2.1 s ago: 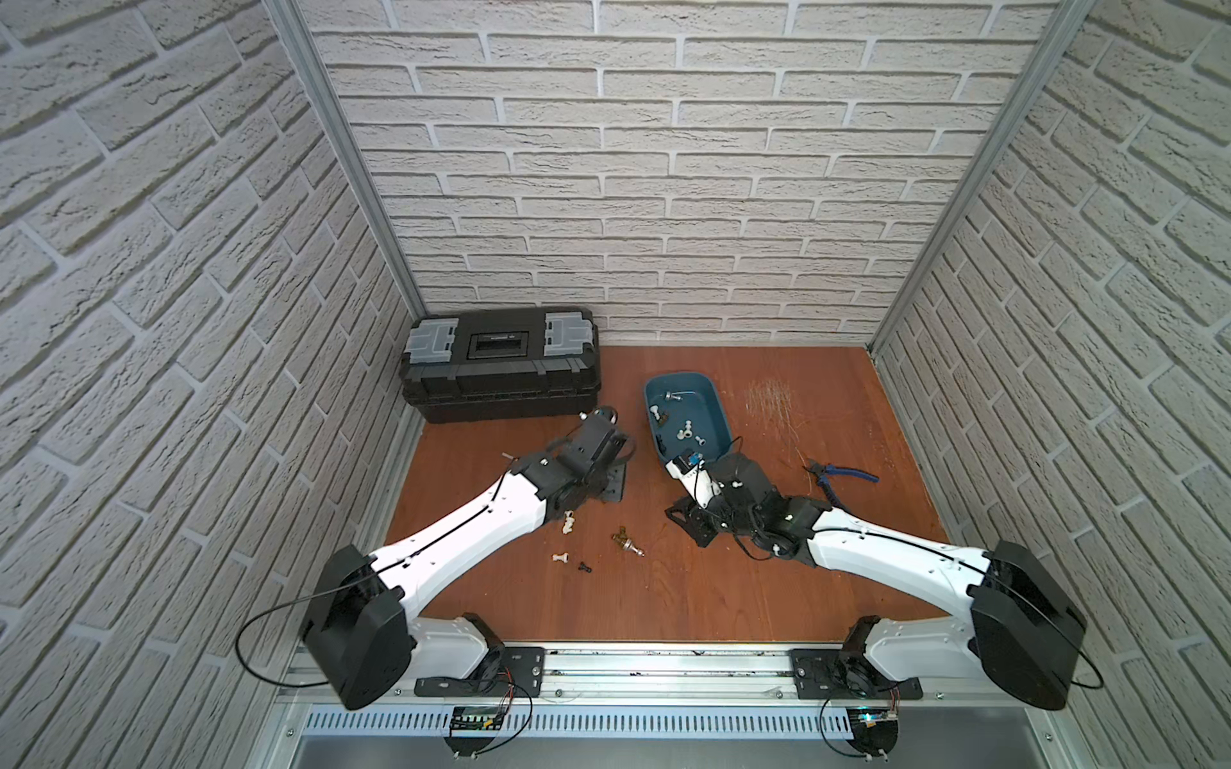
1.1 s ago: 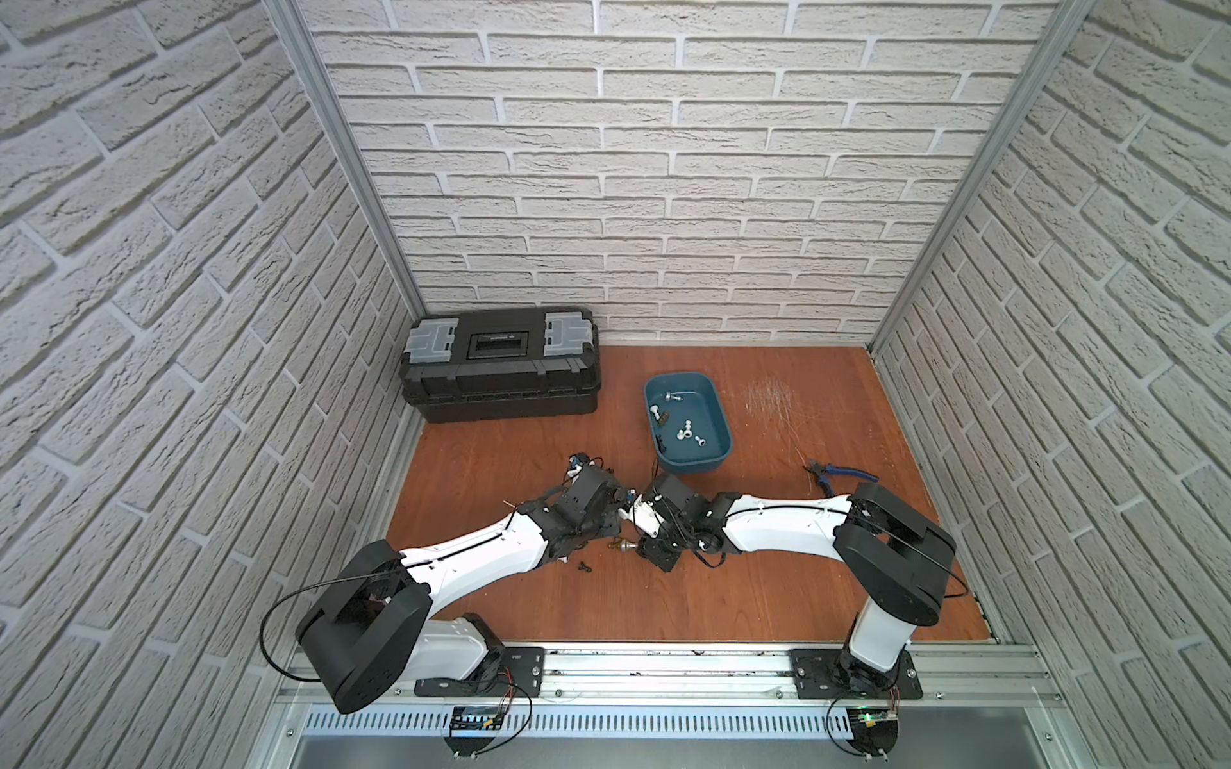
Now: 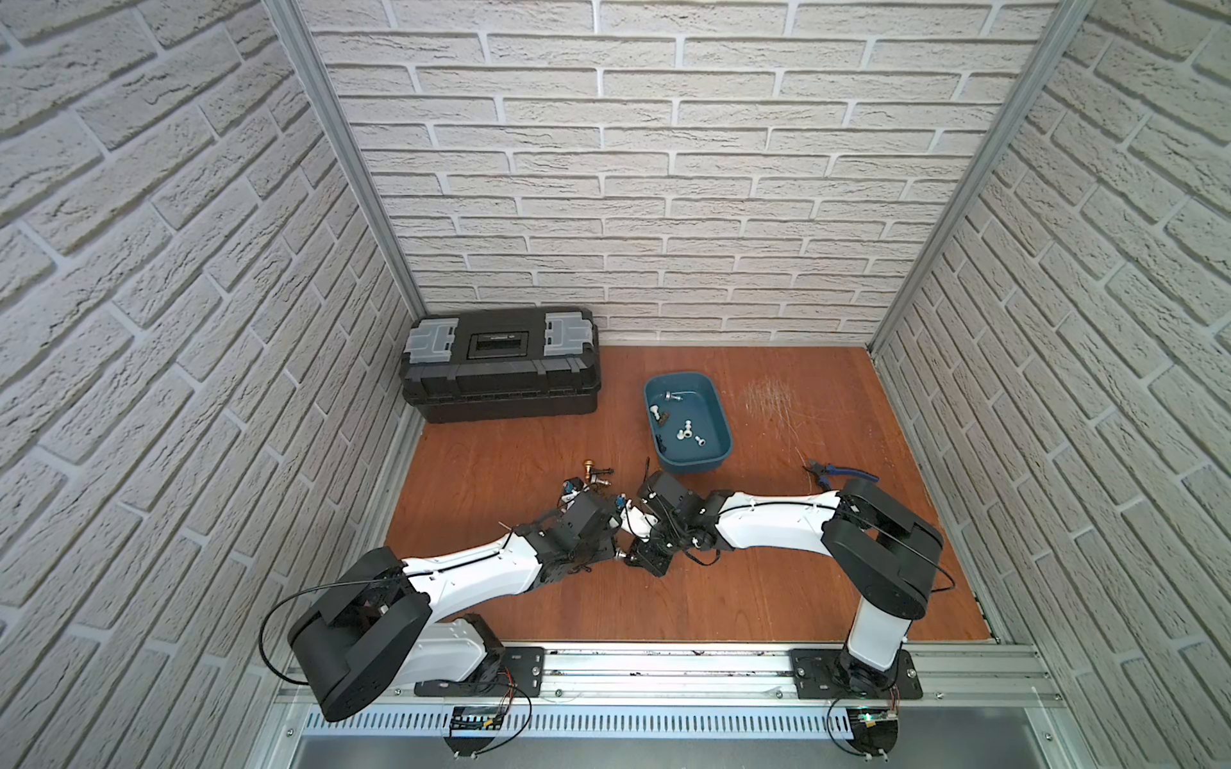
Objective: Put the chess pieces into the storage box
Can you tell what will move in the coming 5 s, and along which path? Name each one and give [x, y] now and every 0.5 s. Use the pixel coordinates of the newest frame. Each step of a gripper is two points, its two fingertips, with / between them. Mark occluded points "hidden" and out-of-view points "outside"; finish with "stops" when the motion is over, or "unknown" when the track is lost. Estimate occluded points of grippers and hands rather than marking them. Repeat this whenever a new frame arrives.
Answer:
white chess piece: [627, 554] hidden [635, 533] [642, 498] hidden hidden hidden [700, 411] stops
robot's left gripper: [596, 543]/[612, 537] [607, 544]/[621, 538] [606, 545]/[618, 539] [598, 550]/[611, 544] [585, 531]/[602, 525] [561, 536]/[579, 529] [555, 542]/[574, 535] [563, 548]/[583, 541] [572, 555]/[590, 548] [586, 552]/[601, 545] [578, 561]/[591, 554]
robot's right gripper: [627, 559]/[630, 555] [631, 553]/[634, 550] [637, 536]/[640, 533] [646, 503]/[650, 501] [692, 419]/[697, 418] [693, 408]/[700, 406] [704, 389]/[717, 385] [660, 520]/[669, 514] [621, 569]/[633, 556] [610, 567]/[623, 551] [603, 563]/[616, 548]

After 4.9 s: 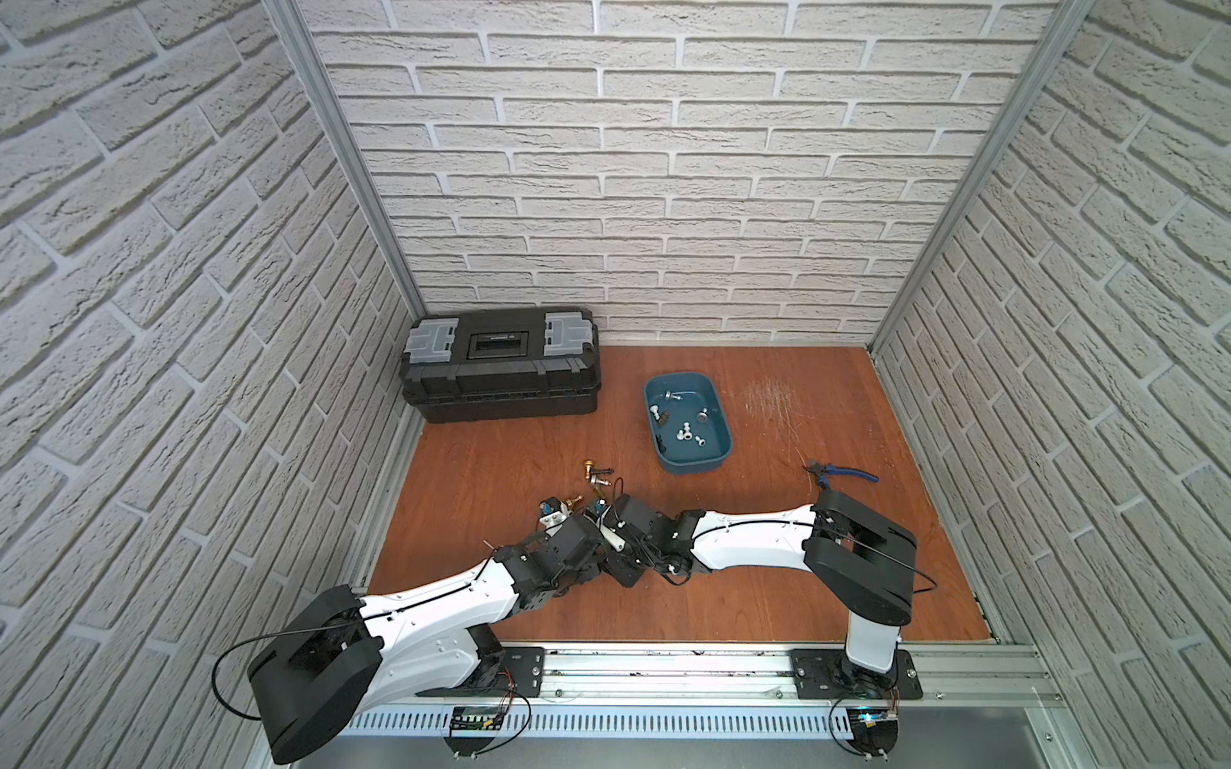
robot's right gripper: [603, 564]/[617, 548] [609, 556]/[618, 547] [612, 554]/[621, 546] [613, 550]/[621, 545] [620, 543]/[628, 540] [612, 540]/[619, 539] stops

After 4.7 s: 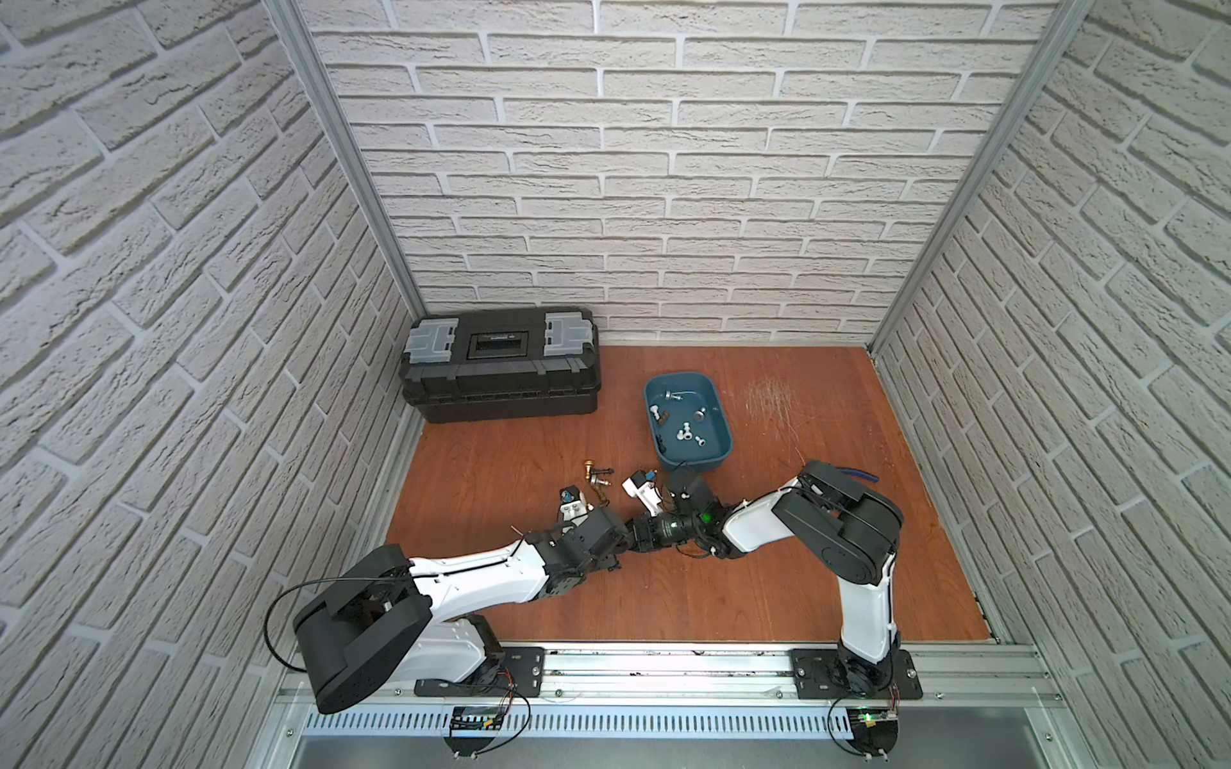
robot's right gripper: [610, 539]/[616, 538] [611, 539]/[616, 538] [626, 531]/[632, 531] [640, 523]/[649, 520] [638, 530]/[647, 523] [627, 546]/[634, 538] [619, 552]/[626, 545] [620, 551]/[626, 544] [620, 549]/[627, 543] [624, 547]/[632, 541] [643, 533]/[652, 526]

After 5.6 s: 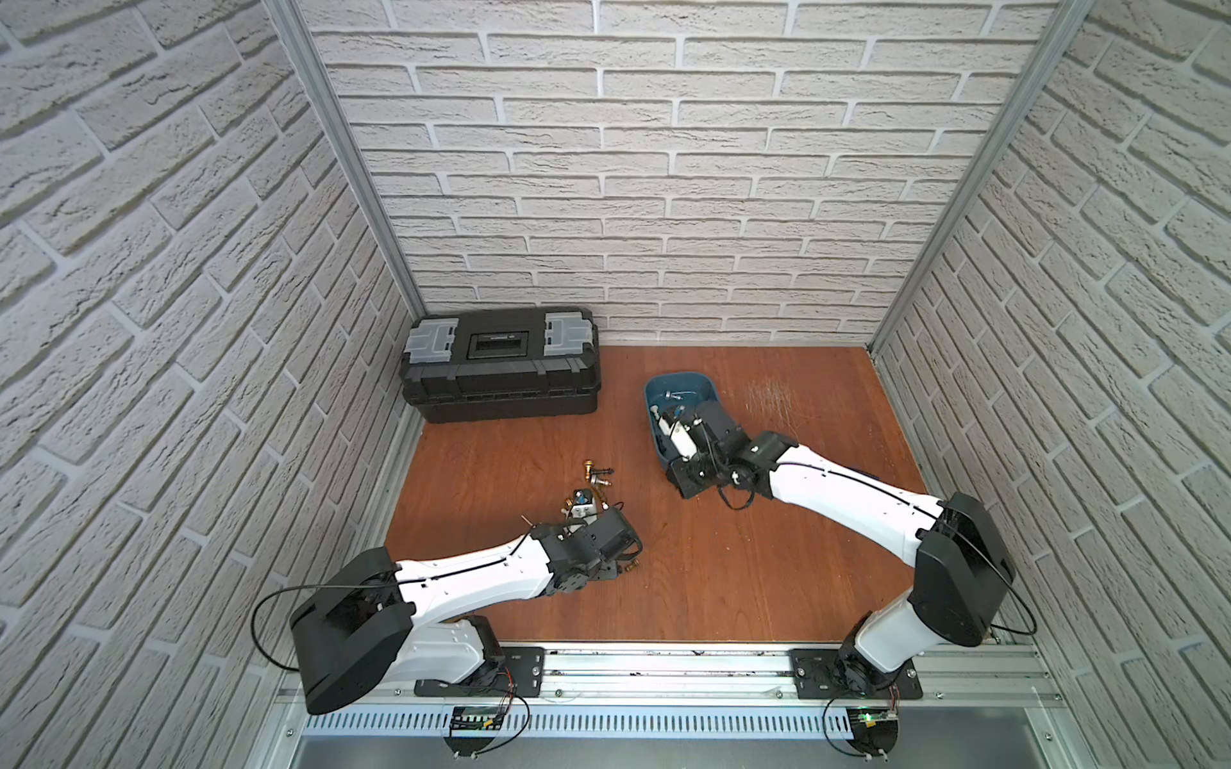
robot's left gripper: [585, 559]/[605, 555] [548, 569]/[571, 560] [517, 587]/[541, 573] [512, 590]/[536, 575] [528, 586]/[549, 575] [538, 590]/[548, 585] [547, 582]/[552, 580] [560, 546]/[565, 544] [608, 475]/[613, 475] [675, 408]/[683, 408] [663, 409]/[682, 408]
robot's right gripper: [670, 472]/[681, 466] [693, 414]/[703, 411] [697, 413]/[714, 408] [692, 430]/[710, 425] [682, 468]/[698, 462] [680, 468]/[696, 462] [681, 468]/[697, 462] [692, 466]/[708, 460] [705, 459]/[721, 454] [727, 454]/[744, 449] [713, 475]/[728, 468]

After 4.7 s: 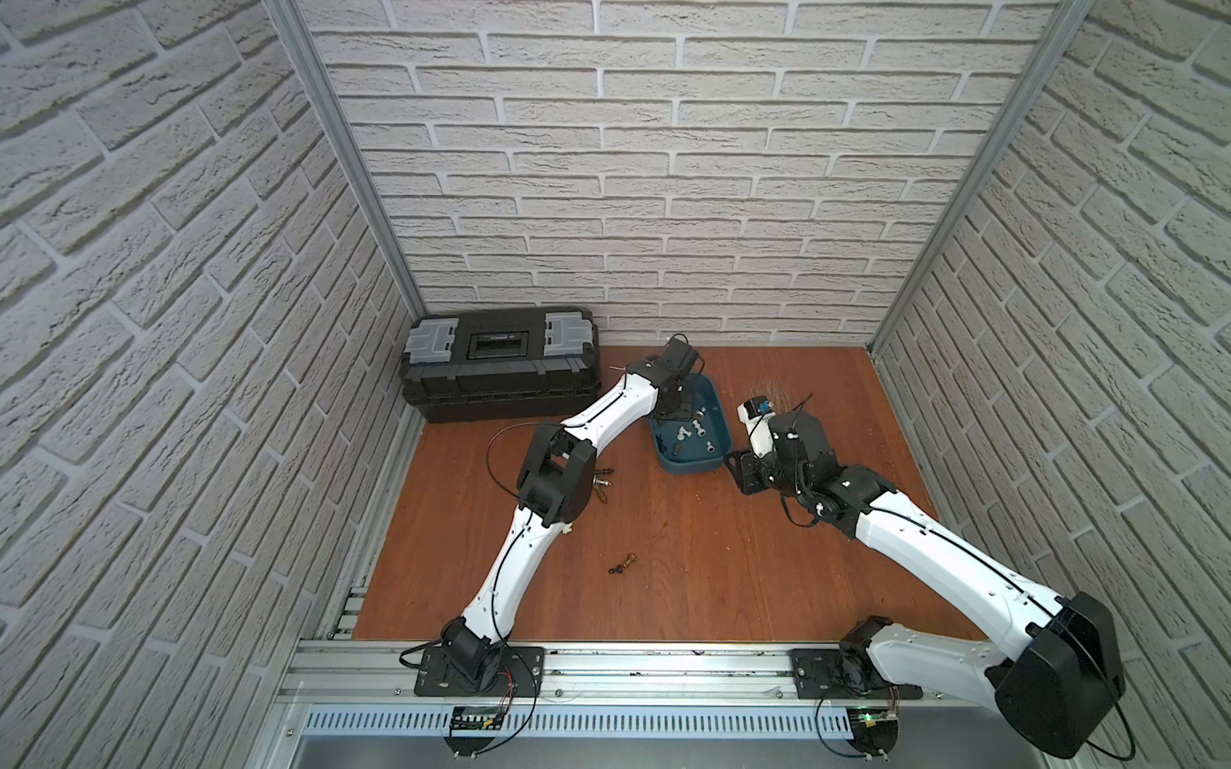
robot's left gripper: [668, 412]/[686, 411] [646, 418]/[666, 417] [574, 512]/[596, 508] [538, 525]/[559, 517] [531, 535]/[553, 526] [530, 537]/[552, 528] [529, 538]/[551, 529] [527, 534]/[550, 525] [538, 508]/[561, 500] [543, 505]/[566, 497] [556, 517]/[580, 511]
robot's right gripper: [726, 455]/[743, 450] [688, 510]/[700, 502] [649, 568]/[656, 549] [637, 570]/[637, 549] [630, 570]/[625, 549] [627, 572]/[621, 553] [628, 564]/[626, 554] [632, 555]/[631, 550] [633, 518]/[633, 513] [678, 433]/[680, 429] [680, 412]/[689, 405]

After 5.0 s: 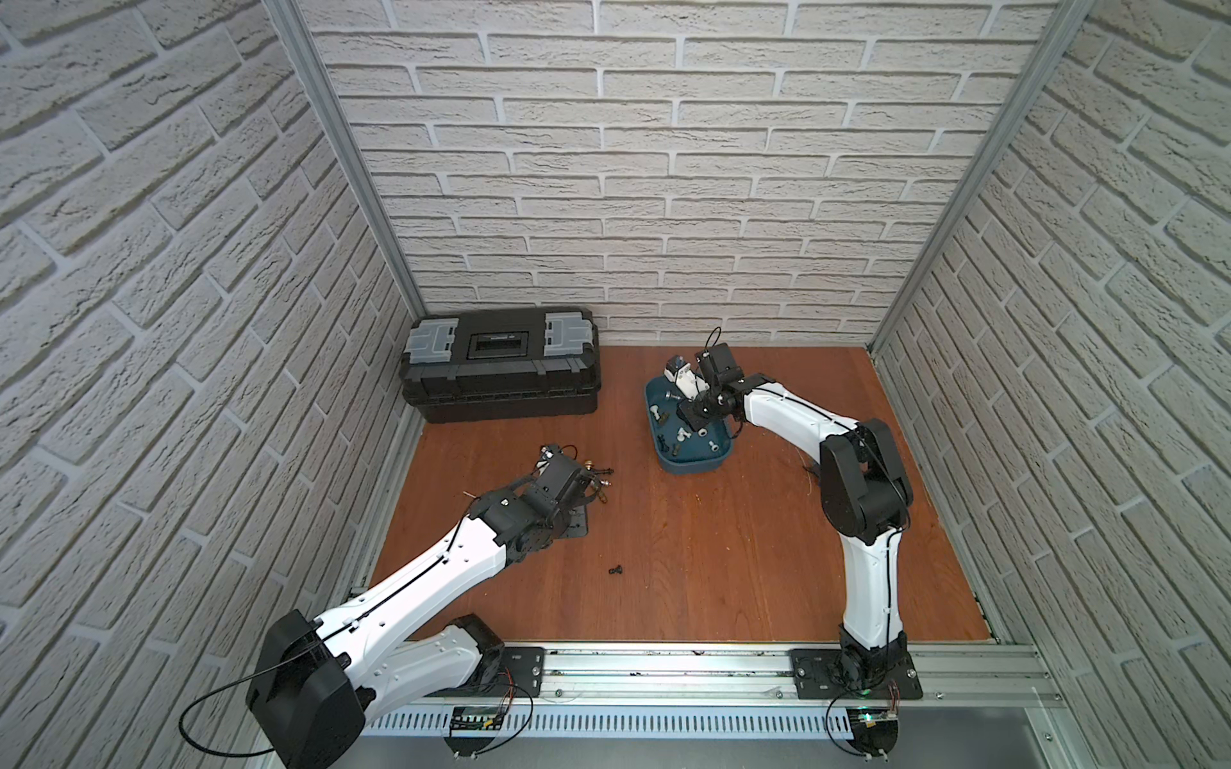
robot's left gripper: [557, 517]/[581, 511] [586, 541]/[611, 538] [602, 553]/[627, 552] [603, 568]/[627, 566] [605, 573]/[625, 571] [609, 573]/[622, 572] [616, 546]/[628, 545] [646, 428]/[657, 428] [667, 423]/[678, 423] [680, 415]/[700, 417] [615, 442]/[638, 443]
robot's right gripper: [680, 412]/[689, 404] [692, 448]/[703, 440] [693, 461]/[704, 452] [694, 461]/[705, 452] [694, 460]/[705, 452] [694, 462]/[705, 453] [701, 459]/[711, 451] [731, 439]/[743, 433] [730, 442]/[741, 436] [724, 446]/[736, 440] [681, 468]/[691, 460]

